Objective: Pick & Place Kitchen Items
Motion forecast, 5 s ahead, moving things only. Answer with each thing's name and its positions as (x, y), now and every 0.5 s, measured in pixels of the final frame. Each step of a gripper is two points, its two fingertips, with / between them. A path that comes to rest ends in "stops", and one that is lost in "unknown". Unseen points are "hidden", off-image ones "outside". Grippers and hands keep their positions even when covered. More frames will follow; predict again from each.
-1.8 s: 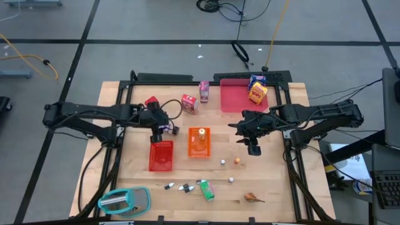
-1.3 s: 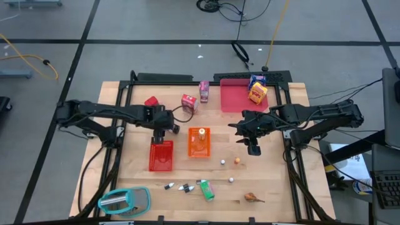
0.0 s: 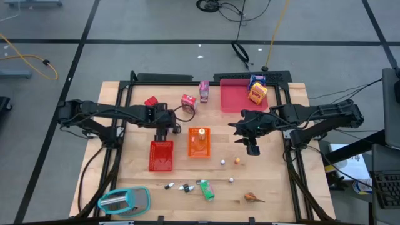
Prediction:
black-capped spice jar: (169, 129) (170, 129) hidden hidden (170, 129) (167, 137) (164, 146) (161, 153) stops
robot's left gripper: (168, 118)/(168, 128) (169, 121)/(167, 130) (171, 123)/(169, 132) (171, 125)/(171, 129) (172, 126)/(172, 131) (171, 139)/(170, 145) (168, 148)/(167, 153) (163, 152)/(162, 157) (161, 151)/(161, 157) (162, 147)/(161, 157) (162, 146)/(161, 156)

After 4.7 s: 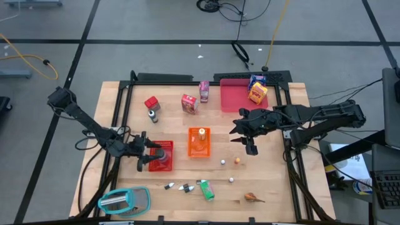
small white-capped bottle: (153, 116) (153, 116) (153, 116) (153, 116) (153, 116) (153, 116) (153, 115) (153, 114) (162, 114) (173, 121) (185, 130)
robot's left gripper: (162, 147)/(161, 157) (161, 139)/(161, 150) (147, 115)/(154, 123) (142, 110)/(151, 115) (147, 111)/(155, 115) (146, 110)/(154, 114) (147, 110)/(155, 114) (151, 112)/(154, 114) (160, 109)/(162, 111) (172, 116)/(174, 119) (185, 126)/(186, 129)

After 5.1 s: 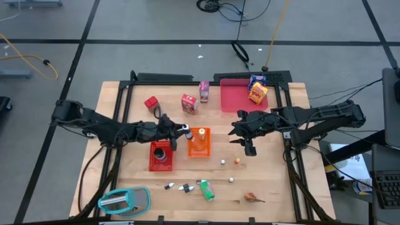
small white-capped bottle: (188, 132) (191, 134) (195, 137) (198, 140) (200, 142) stops
robot's left gripper: (187, 127)/(188, 130) (190, 129)/(191, 132) (195, 130)/(197, 135) (195, 128)/(198, 135) (192, 121)/(195, 128) (164, 107)/(170, 112) (147, 101)/(154, 106) (143, 103)/(154, 109) (143, 102)/(154, 108) (145, 102)/(155, 108) (147, 100)/(155, 106)

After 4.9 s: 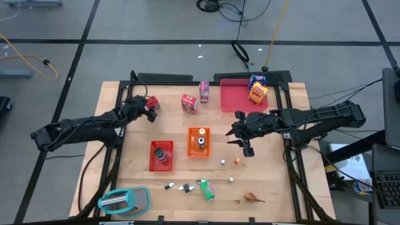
clear container with red lid: (152, 104) (155, 105) (159, 109) (164, 118) (164, 133) (162, 137) (161, 139) (160, 140) (160, 140) (161, 145) (161, 150)
robot's left gripper: (146, 100)/(155, 107) (149, 102)/(155, 106) (155, 104)/(160, 109) (162, 113)/(165, 120) (163, 126)/(165, 134) (161, 130)/(163, 138) (159, 132)/(161, 140) (158, 133)/(160, 142) (158, 133)/(160, 142) (159, 132)/(162, 141) (160, 130)/(164, 143)

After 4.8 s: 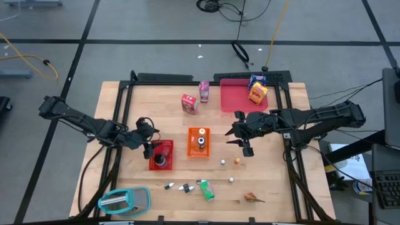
wooden-handled brush: (253, 198) (253, 198) (253, 198) (253, 198) (253, 198) (253, 198) (252, 196) (248, 190) (235, 177) (216, 159) (199, 147)
robot's left gripper: (160, 131)/(163, 143) (163, 129)/(167, 142) (166, 129)/(169, 142) (165, 127)/(169, 139) (165, 127)/(169, 139) (165, 127)/(169, 139) (165, 127)/(169, 139) (165, 127)/(169, 139) (168, 127)/(171, 140) (169, 127)/(172, 141) (171, 127)/(172, 142)
robot's right gripper: (227, 143)/(225, 136) (228, 143)/(227, 137) (243, 165)/(242, 159) (247, 190)/(246, 183) (253, 204)/(252, 197) (253, 202)/(252, 196) (252, 196)/(252, 196) (249, 190)/(249, 190) (237, 172)/(237, 172) (218, 152)/(218, 152) (203, 142)/(203, 142)

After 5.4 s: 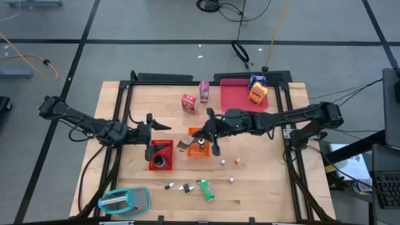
wooden-handled brush: (188, 142) (188, 136) (188, 137) (189, 137) (189, 136) (187, 136) (179, 139) (165, 153) (161, 164) stops
robot's left gripper: (172, 128)/(172, 144) (182, 125)/(183, 140) (189, 124)/(190, 138) (189, 127)/(190, 138) (190, 133)/(190, 133) (189, 132)/(189, 133) (176, 134)/(176, 135) (163, 153)/(163, 153) (163, 164)/(163, 164) (163, 165)/(163, 165) (160, 157)/(160, 157)

